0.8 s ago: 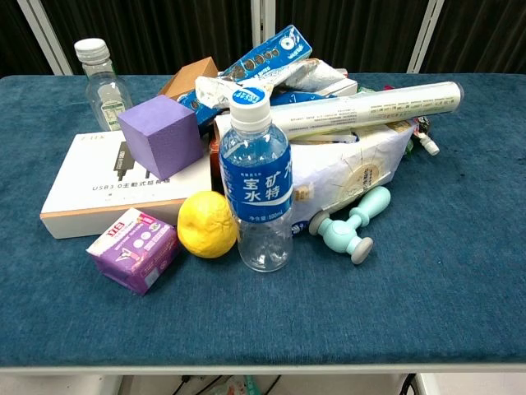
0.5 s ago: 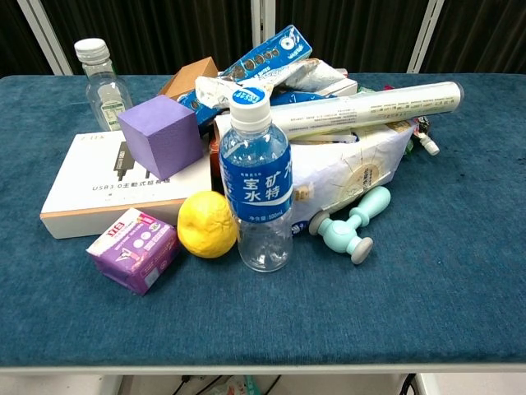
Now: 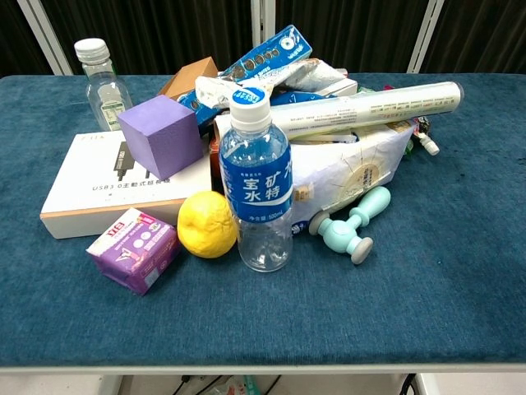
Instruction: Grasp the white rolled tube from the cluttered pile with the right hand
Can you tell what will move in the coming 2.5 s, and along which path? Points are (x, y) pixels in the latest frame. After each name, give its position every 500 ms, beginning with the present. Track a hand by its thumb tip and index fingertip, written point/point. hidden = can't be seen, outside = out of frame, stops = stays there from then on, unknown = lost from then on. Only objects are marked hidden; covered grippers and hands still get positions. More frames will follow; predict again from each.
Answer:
white rolled tube: (339, 113) (339, 113) (338, 114) (337, 115) (338, 115) (344, 83)
crumpled white packet: (270, 82) (270, 82) (271, 80) (270, 80) (268, 81) (272, 65)
five-fingered robot hand: outside (398, 131)/(362, 30) (368, 134)/(339, 63) (345, 138)/(324, 92) (346, 137)/(331, 100) (348, 104)/(339, 64)

